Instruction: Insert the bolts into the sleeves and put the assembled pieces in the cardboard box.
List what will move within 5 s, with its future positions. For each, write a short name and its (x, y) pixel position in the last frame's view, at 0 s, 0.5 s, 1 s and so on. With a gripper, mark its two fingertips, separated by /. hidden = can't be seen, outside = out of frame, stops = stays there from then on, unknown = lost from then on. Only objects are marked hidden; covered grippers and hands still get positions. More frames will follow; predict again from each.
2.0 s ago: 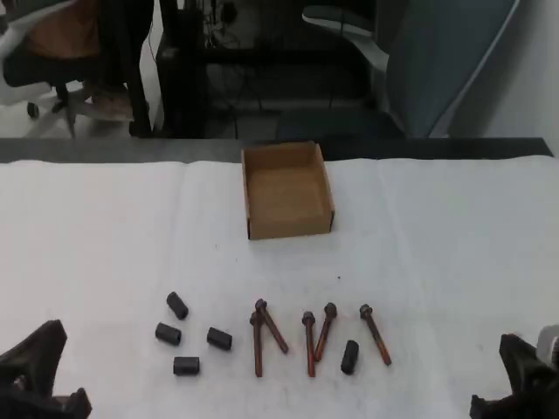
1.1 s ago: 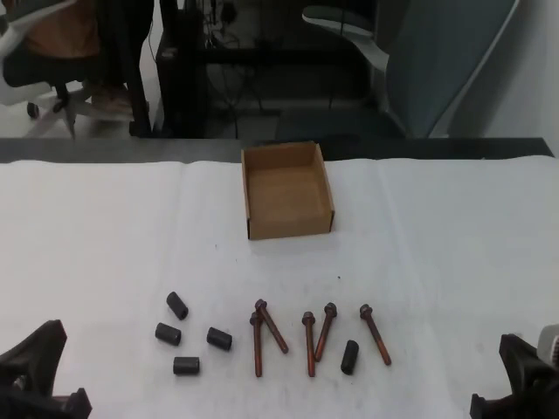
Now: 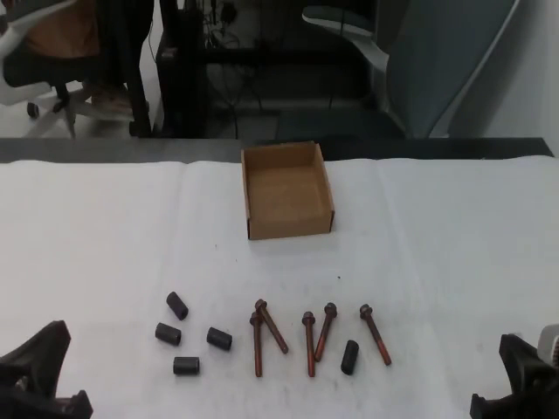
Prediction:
black sleeve: (186, 366) (186, 366) (186, 366) (186, 366) (186, 366) (186, 366) (186, 366) (186, 366) (187, 365) (198, 354) (225, 319)
rusty bolt: (376, 334) (376, 334) (376, 334) (376, 334) (376, 334) (376, 334) (376, 334) (376, 334) (379, 333) (381, 321) (374, 276)
left gripper: (56, 322)/(66, 326) (79, 329)/(89, 334) (86, 337)/(99, 341) (115, 337)/(130, 349) (179, 316)/(187, 349) (181, 312)/(187, 354) (183, 331)/(189, 373) (183, 335)/(187, 373) (187, 346)/(187, 375) (199, 342)/(199, 364) (224, 309)/(231, 328)
right gripper: (503, 340)/(511, 335) (488, 342)/(496, 335) (449, 357)/(456, 349) (420, 349)/(433, 345) (368, 321)/(394, 328) (371, 297)/(394, 304) (366, 310)/(391, 307) (364, 324)/(387, 320) (368, 328)/(385, 323) (371, 316)/(383, 311) (364, 266)/(376, 259)

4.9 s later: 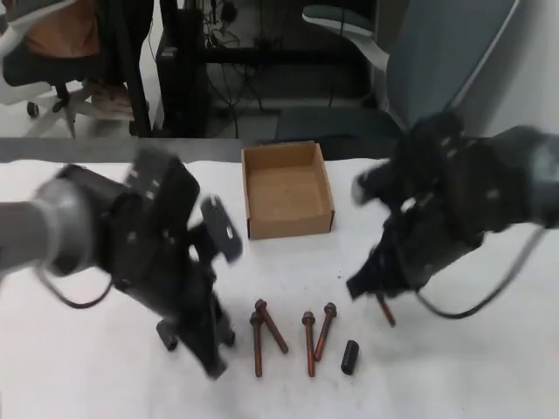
black sleeve: (219, 331) (249, 271) (279, 309) (279, 305) (279, 301) (278, 297) (277, 294) (256, 266) (235, 238) (284, 142) (301, 179)
rusty bolt: (380, 299) (351, 186) (292, 230) (286, 243) (282, 253) (279, 254) (276, 255) (255, 251) (235, 246) (284, 144) (305, 175)
left gripper: (218, 320)/(223, 340) (247, 265)/(263, 278) (273, 299)/(293, 315) (274, 295)/(294, 311) (274, 291)/(294, 307) (272, 287)/(293, 303) (270, 284)/(292, 300) (250, 254)/(269, 268) (230, 225)/(247, 237) (277, 135)/(292, 142) (272, 127)/(305, 134)
right gripper: (370, 289)/(382, 285) (339, 173)/(352, 157) (279, 218)/(295, 199) (273, 232)/(289, 213) (269, 243)/(284, 224) (266, 245)/(282, 226) (264, 247)/(279, 228) (285, 249)/(311, 227) (307, 251)/(343, 226) (363, 325)/(377, 290) (337, 366)/(362, 358)

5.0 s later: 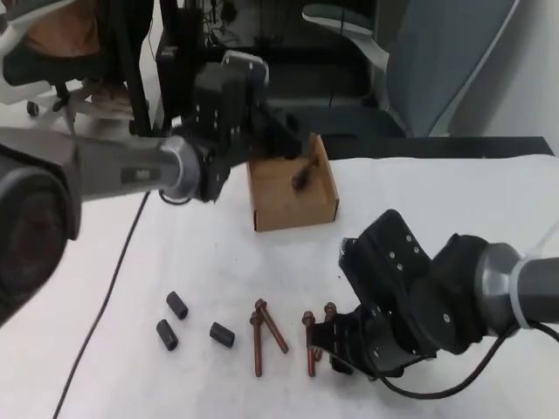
black sleeve: (350, 357) hidden hidden hidden hidden (391, 326) (349, 344) (343, 339) (341, 333) (338, 325) (344, 308)
rusty bolt: (257, 344) (257, 344) (257, 344) (257, 345) (257, 347) (268, 295) (310, 294) (330, 305) (330, 294) (329, 281) (338, 286)
left gripper: (272, 127)/(305, 134) (245, 206)/(282, 215) (240, 291)/(275, 297) (246, 326)/(272, 329) (248, 326)/(265, 328) (259, 273)/(271, 276) (306, 233)/(323, 250) (331, 229)/(348, 252) (331, 216)/(348, 237) (328, 203)/(346, 224) (325, 219)/(348, 246)
right gripper: (337, 366)/(362, 358) (374, 351)/(392, 343) (398, 319)/(411, 305) (403, 302)/(415, 284) (402, 302)/(414, 284) (390, 323)/(401, 306) (341, 356)/(350, 336) (331, 355)/(343, 330) (328, 348)/(341, 323) (326, 339)/(339, 314) (333, 322)/(346, 296)

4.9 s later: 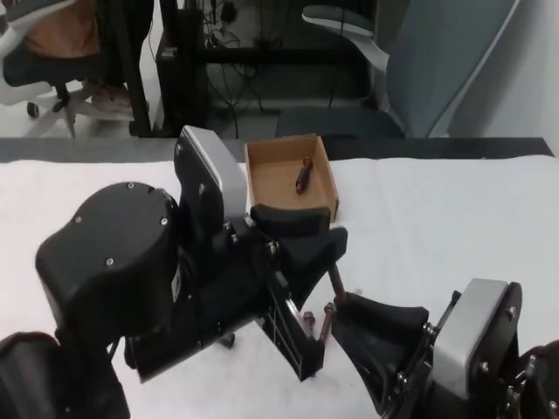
black sleeve: (344, 308) (343, 309) (328, 233) (314, 156) (308, 170) (302, 184) (297, 195) stops
black sleeve: (222, 335) hidden hidden (222, 335) hidden hidden hidden (230, 329) (245, 279) (245, 230) (194, 214)
rusty bolt: (336, 278) (345, 315) (330, 236) (314, 157) (310, 171) (306, 185) (302, 196) stops
rusty bolt: (325, 332) hidden hidden (325, 332) (325, 332) (325, 332) (325, 332) (325, 332) (325, 332) (325, 332) (310, 328)
left gripper: (327, 213)/(344, 233) (318, 244)/(363, 299) (203, 254)/(231, 284) (87, 264)/(100, 270) (133, 283)/(146, 299) (178, 303)/(192, 328) (214, 320)/(231, 348) (219, 321)/(239, 329) (234, 270)/(251, 278) (232, 213)/(252, 225) (194, 206)/(218, 216)
right gripper: (333, 322)/(346, 296) (333, 323)/(346, 296) (320, 242)/(333, 222) (307, 161)/(320, 148) (315, 195)/(330, 186) (322, 229)/(340, 223) (334, 271)/(355, 268) (350, 306)/(372, 303) (341, 300)/(361, 300) (318, 328)/(340, 331) (314, 309)/(339, 313)

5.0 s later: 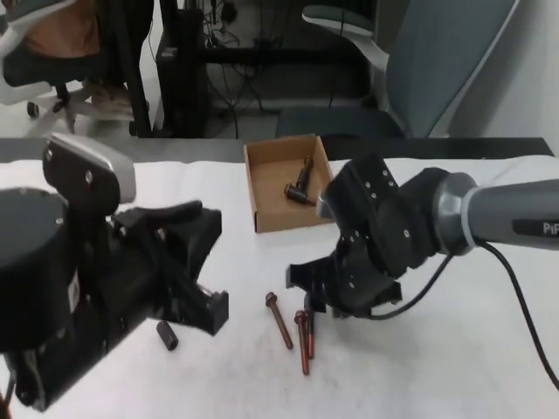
black sleeve: (194, 214) (193, 230) (203, 265) (231, 316) (266, 322) (280, 323) (281, 321) (282, 320) (282, 322) (281, 319) (277, 304)
rusty bolt: (310, 328) (313, 328) (316, 290) (313, 223) (298, 260) (291, 275) (290, 274) (289, 276) (285, 280) (286, 277) (282, 282)
left gripper: (194, 206)/(218, 216) (193, 222)/(216, 234) (203, 256)/(225, 269) (231, 307)/(251, 320) (263, 313)/(281, 329) (277, 314)/(293, 331) (279, 311)/(294, 329) (279, 311)/(295, 328) (279, 313)/(295, 330) (274, 310)/(293, 326) (270, 295)/(291, 313)
right gripper: (314, 309)/(339, 313) (313, 309)/(329, 311) (310, 266)/(325, 260) (302, 185)/(324, 168) (282, 218)/(302, 199) (272, 230)/(292, 210) (269, 228)/(288, 209) (266, 229)/(285, 209) (262, 232)/(281, 213) (268, 231)/(288, 212) (272, 249)/(292, 227)

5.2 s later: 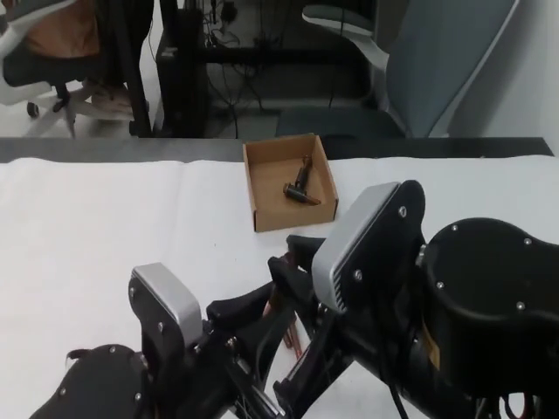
black sleeve: (276, 295) (279, 304) (282, 312) (283, 308) (280, 285) (277, 182) (274, 136) (273, 163) (278, 173) (284, 178) (286, 180)
rusty bolt: (279, 286) (284, 287) (289, 288) (289, 287) (281, 283) (276, 185) (273, 138) (270, 167) (274, 177) (279, 182) (280, 184)
left gripper: (269, 286)/(292, 306) (272, 293)/(293, 313) (275, 300)/(294, 320) (276, 294)/(294, 313) (273, 269)/(292, 286) (268, 169)/(286, 182) (249, 119)/(270, 123) (220, 135)/(251, 130) (137, 201)/(167, 204) (70, 209)/(98, 227) (53, 177)/(85, 198)
right gripper: (271, 262)/(290, 239) (275, 261)/(294, 237) (279, 259)/(297, 236) (280, 248)/(308, 217) (278, 220)/(328, 173) (325, 265)/(384, 219) (333, 323)/(389, 281) (295, 359)/(343, 314) (224, 371)/(260, 328) (166, 354)/(195, 351) (150, 339)/(178, 361)

